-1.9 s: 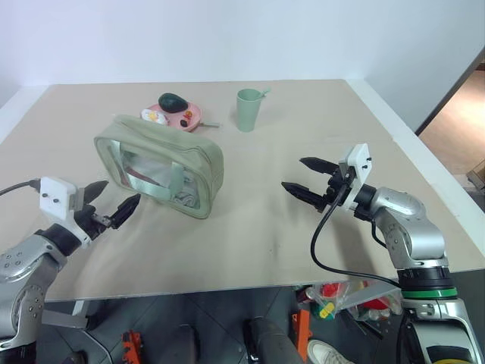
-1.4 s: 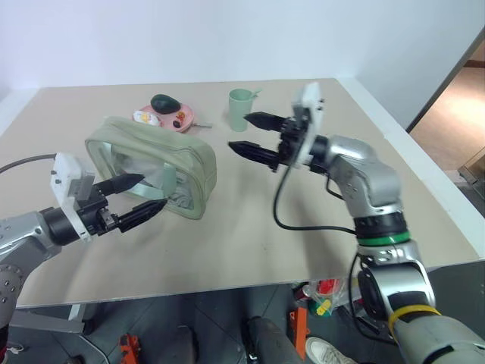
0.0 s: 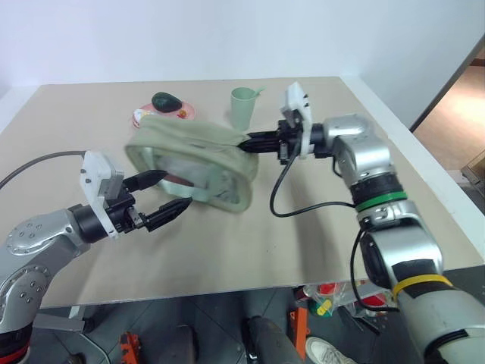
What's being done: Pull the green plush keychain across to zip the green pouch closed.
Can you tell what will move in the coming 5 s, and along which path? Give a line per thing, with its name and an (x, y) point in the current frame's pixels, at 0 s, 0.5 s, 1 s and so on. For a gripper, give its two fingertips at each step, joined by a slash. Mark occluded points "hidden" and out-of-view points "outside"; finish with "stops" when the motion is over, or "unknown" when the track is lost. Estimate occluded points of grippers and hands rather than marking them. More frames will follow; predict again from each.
green pouch with clear window: (193, 162) (209, 160) (213, 161) (215, 162) (213, 163) (220, 171) (233, 176) (239, 178) (239, 178) (240, 178) (243, 178)
green plush keychain: hidden hidden hidden hidden hidden (155, 174) (166, 175) (173, 176) (172, 177) (174, 176) (177, 148)
left gripper: (167, 172)/(192, 199) (175, 173)/(198, 200) (181, 176)/(203, 203) (184, 178)/(204, 206) (182, 179)/(203, 207) (183, 179)/(205, 208) (177, 174)/(199, 202) (146, 173)/(170, 186) (146, 180)/(166, 178) (165, 178)/(173, 177) (172, 146)/(177, 148)
right gripper: (244, 136)/(237, 146) (258, 132)/(247, 148) (262, 130)/(243, 156) (262, 148)/(244, 165) (259, 163)/(248, 169) (275, 159)/(265, 166) (293, 157)/(285, 165) (299, 160)/(290, 169) (298, 162)/(289, 171) stops

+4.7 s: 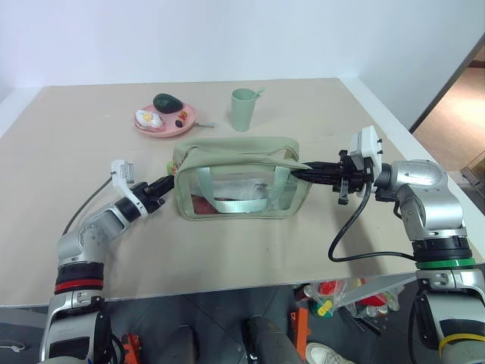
green pouch with clear window: (241, 178) (245, 178) (246, 175) (246, 178) (245, 178) (244, 178) (243, 178) (249, 179) (252, 179) stops
green plush keychain: (175, 175) (178, 130) (229, 102) (236, 140) (229, 141) (223, 143) (218, 145) (223, 145) (226, 146) stops
left gripper: (171, 177)/(176, 177) (173, 125)/(177, 130) (221, 92)/(226, 97) (230, 128)/(234, 134) (214, 140)/(219, 146) (198, 153)/(204, 159) (186, 162)/(192, 167) (191, 164)/(198, 167) (194, 164)/(201, 168) stops
right gripper: (299, 163)/(290, 172) (302, 165)/(293, 174) (303, 165)/(295, 174) (304, 165)/(296, 174) (302, 165)/(293, 174) (300, 165)/(291, 174) (299, 165)/(289, 174) (299, 132)/(291, 164) (270, 118)/(264, 152) (250, 130)/(246, 151) (231, 143)/(228, 150)

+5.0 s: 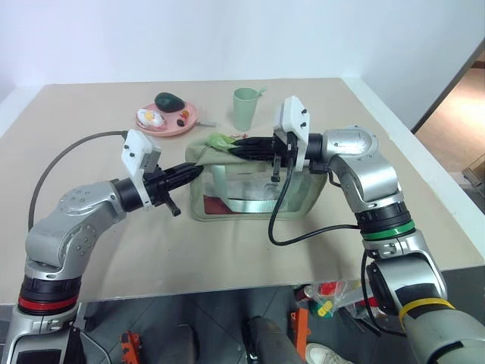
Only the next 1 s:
green pouch with clear window: (255, 179) (259, 175) (262, 170)
green plush keychain: (229, 143) (286, 135) (354, 139)
left gripper: (197, 164)/(204, 168) (200, 160)/(207, 163) (203, 155)/(209, 158)
right gripper: (231, 143)/(228, 150) (289, 134)/(284, 140) (356, 134)/(352, 140)

